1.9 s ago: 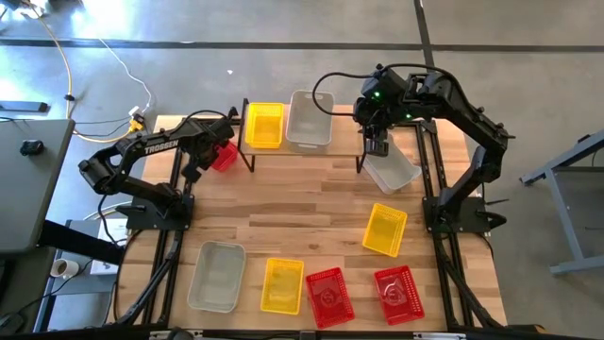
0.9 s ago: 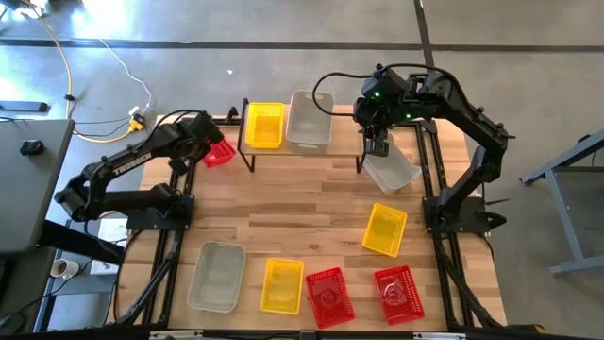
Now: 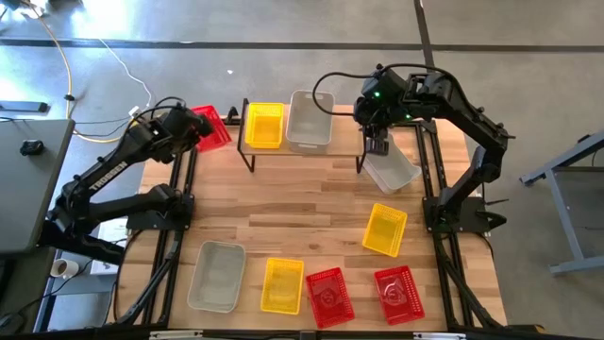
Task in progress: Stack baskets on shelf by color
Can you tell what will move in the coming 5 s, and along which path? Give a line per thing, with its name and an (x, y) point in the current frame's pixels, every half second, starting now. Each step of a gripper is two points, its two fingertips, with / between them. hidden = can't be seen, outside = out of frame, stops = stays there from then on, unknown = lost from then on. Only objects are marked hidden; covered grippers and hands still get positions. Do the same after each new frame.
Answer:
red perforated basket: (208, 128) (202, 104) (207, 91) (226, 99) (250, 111) (278, 130) (289, 149) (294, 156) (299, 155) (305, 158) (311, 163)
robot's left gripper: (196, 136)/(196, 136) (190, 116)/(190, 116) (193, 104)/(193, 104) (209, 111)/(209, 111) (234, 123)/(234, 123) (262, 142)/(262, 142) (272, 161)/(272, 161) (278, 167)/(278, 167) (283, 168)/(283, 168) (282, 166)/(284, 166) (277, 159)/(285, 163)
robot's right gripper: (360, 129)/(361, 120) (360, 129)/(361, 120) (359, 129)/(361, 121) (350, 145)/(353, 136) (335, 170)/(335, 159) (332, 186)/(329, 175) (312, 197)/(309, 187) (302, 196)/(299, 187) (300, 189)/(299, 180) (300, 182)/(300, 182) (306, 185)/(306, 185)

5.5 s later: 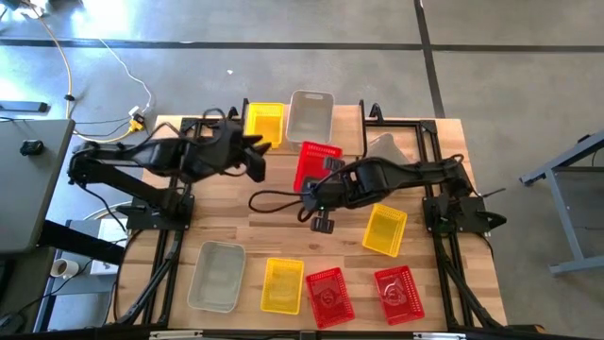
red perforated basket: (317, 168) (330, 151) (343, 133) (362, 114) (361, 115) (354, 119) (348, 123) stops
robot's left gripper: (263, 136)/(271, 143) (241, 117)/(248, 125) (220, 114)/(227, 122) (215, 104)/(223, 111) (214, 102)/(222, 108) (215, 103)/(224, 109) stops
robot's right gripper: (312, 196)/(312, 196) (323, 181)/(323, 181) (334, 163)/(334, 163) (356, 141)/(356, 141) (357, 143)/(357, 143) (348, 142)/(348, 142) stops

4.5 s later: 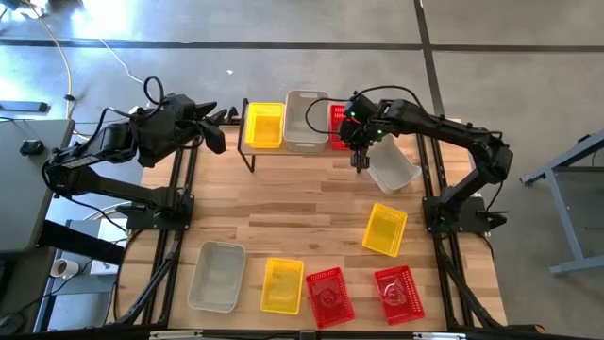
robot's left gripper: (218, 103)/(227, 110) (218, 103)/(227, 110) (218, 103)/(227, 110) (218, 103)/(227, 109) (219, 106)/(228, 113) (229, 122)/(236, 130) (235, 157)/(240, 167) (237, 179)/(240, 189) stops
robot's right gripper: (346, 147)/(346, 147) (346, 146)/(346, 146) (345, 150)/(347, 144) (349, 148)/(351, 141) (353, 158)/(355, 151) (350, 176)/(354, 169) (370, 193)/(374, 186) (387, 196)/(392, 190) (398, 199)/(403, 193) (401, 196)/(403, 189) (398, 190)/(399, 181)

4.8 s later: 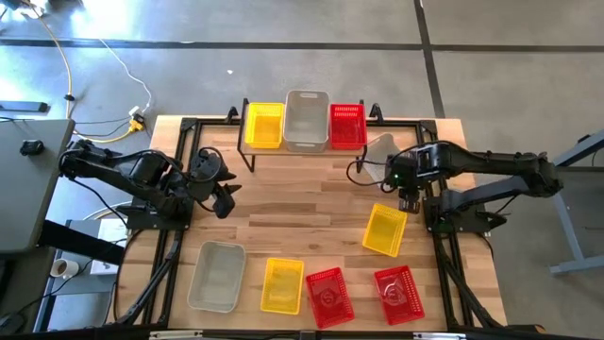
grey plastic basket: (391, 163) (391, 163) (391, 163) (391, 163) (390, 162) (397, 163) (411, 165) (419, 161) (421, 152) (398, 155) (368, 160)
robot's right gripper: (399, 192)/(400, 184) (396, 191)/(397, 182) (394, 195)/(394, 186) (393, 195)/(393, 186) (390, 193)/(390, 189) (397, 196)/(397, 196) (400, 195)/(400, 195) (400, 198)/(400, 198) (399, 185)/(399, 185) (382, 162)/(382, 162) (351, 178)/(351, 178)

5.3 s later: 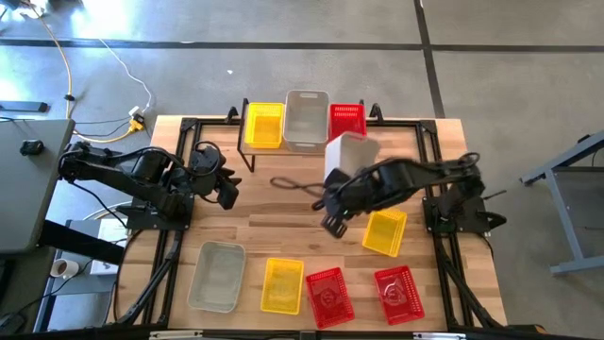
grey plastic basket: (350, 163) (333, 191) (328, 204) (326, 210) (323, 208) stops
robot's left gripper: (235, 173)/(242, 180) (236, 173)/(242, 180) (236, 174)/(242, 181) (236, 174)/(242, 181) (236, 174)/(242, 181) (236, 173)/(241, 181) (237, 176)/(242, 185) (260, 191)/(262, 202) (283, 209)/(283, 223) (298, 216)/(298, 231) (309, 227)/(308, 241)
robot's right gripper: (334, 205)/(334, 205) (316, 227)/(316, 227) (308, 234)/(308, 234) (307, 238)/(307, 238) (304, 236)/(304, 236) (300, 240)/(303, 236) (301, 232)/(305, 227) (309, 209)/(314, 204) (323, 180)/(329, 176) (338, 150)/(344, 145) (339, 142)/(345, 138)

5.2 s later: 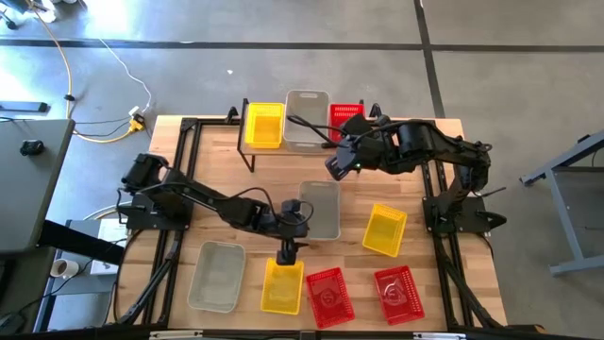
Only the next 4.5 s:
grey plastic basket: (319, 211) (311, 212) (304, 214) (296, 216) (278, 206) (272, 188) (274, 148) (280, 102) (291, 86) (297, 94)
robot's left gripper: (310, 230)/(308, 244) (308, 238)/(307, 250) (310, 243)/(310, 244) (298, 247)/(298, 247) (278, 236)/(278, 236) (271, 230)/(271, 230) (276, 188)/(276, 188) (286, 139)/(286, 139) (297, 117)/(297, 117) (302, 133)/(302, 133)
robot's right gripper: (339, 143)/(345, 138) (339, 144)/(345, 139) (339, 144)/(345, 139) (339, 143)/(345, 138) (342, 131)/(348, 126) (341, 133)/(347, 128) (346, 121)/(352, 118) (352, 108)/(359, 106) (357, 102)/(363, 99) (357, 102)/(363, 100)

